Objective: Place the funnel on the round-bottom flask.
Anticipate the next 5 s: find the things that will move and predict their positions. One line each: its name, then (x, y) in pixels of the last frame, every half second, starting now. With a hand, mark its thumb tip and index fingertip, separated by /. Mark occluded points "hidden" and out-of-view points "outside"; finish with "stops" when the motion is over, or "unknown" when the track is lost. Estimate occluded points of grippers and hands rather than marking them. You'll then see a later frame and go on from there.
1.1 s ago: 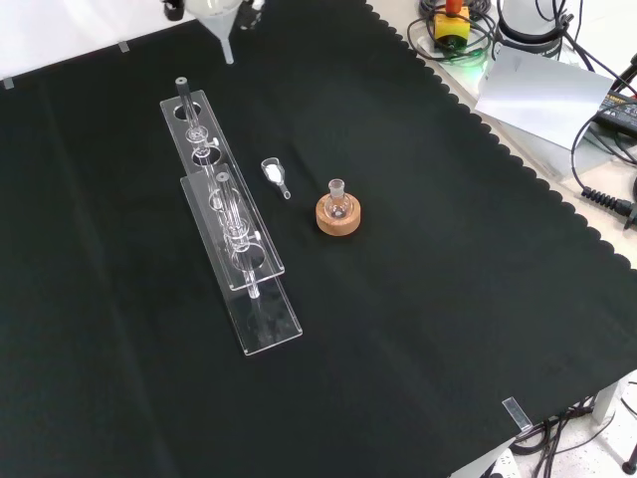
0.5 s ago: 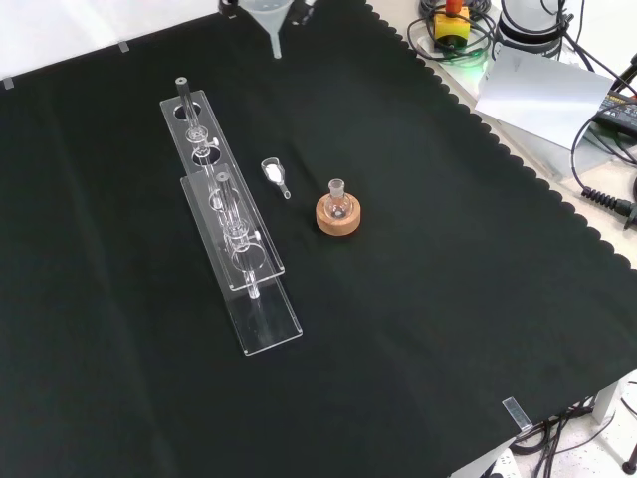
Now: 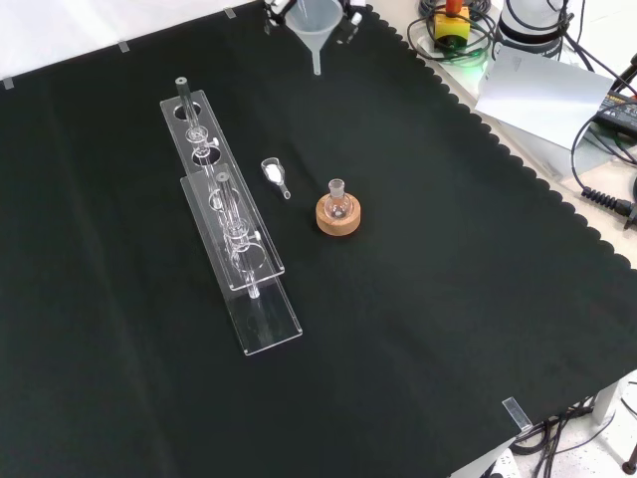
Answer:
translucent plastic funnel: (315, 26) (324, 52) (332, 75) (339, 99) (342, 112) (350, 123) (346, 131) (342, 139) (339, 142) (336, 145) (334, 148)
white five-fingered robot hand: (344, 37)/(278, 21) (354, 61)/(289, 47) (361, 84)/(296, 73) (367, 107)/(303, 99) (369, 119)/(306, 113) (377, 130)/(315, 123) (374, 138)/(310, 132) (370, 146)/(306, 140) (367, 149)/(304, 143) (364, 151)/(301, 146) (362, 154)/(299, 149)

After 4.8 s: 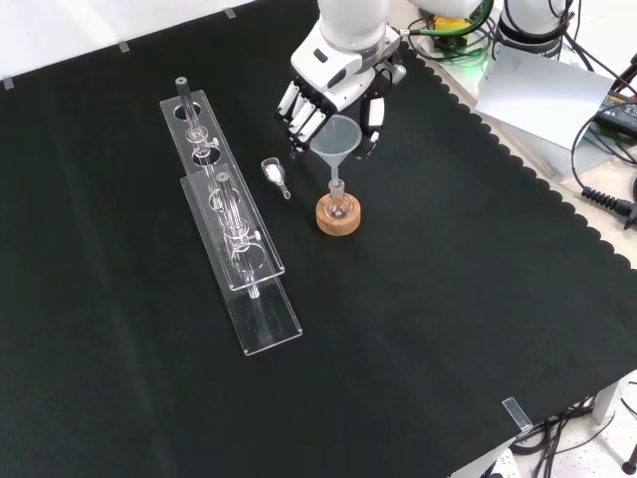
translucent plastic funnel: (334, 146) (334, 151) (333, 153) (333, 154) (332, 154) (336, 159) (339, 163) (338, 168) (337, 172) stops
white five-fingered robot hand: (362, 152)/(300, 147) (362, 157)/(299, 152) (361, 159)/(298, 154) (361, 160)/(298, 154) (360, 160)/(298, 154) (363, 164)/(301, 160) (366, 168)/(304, 166) (366, 169)/(300, 169) (366, 168)/(295, 171) (367, 165)/(294, 168) (369, 160)/(296, 163)

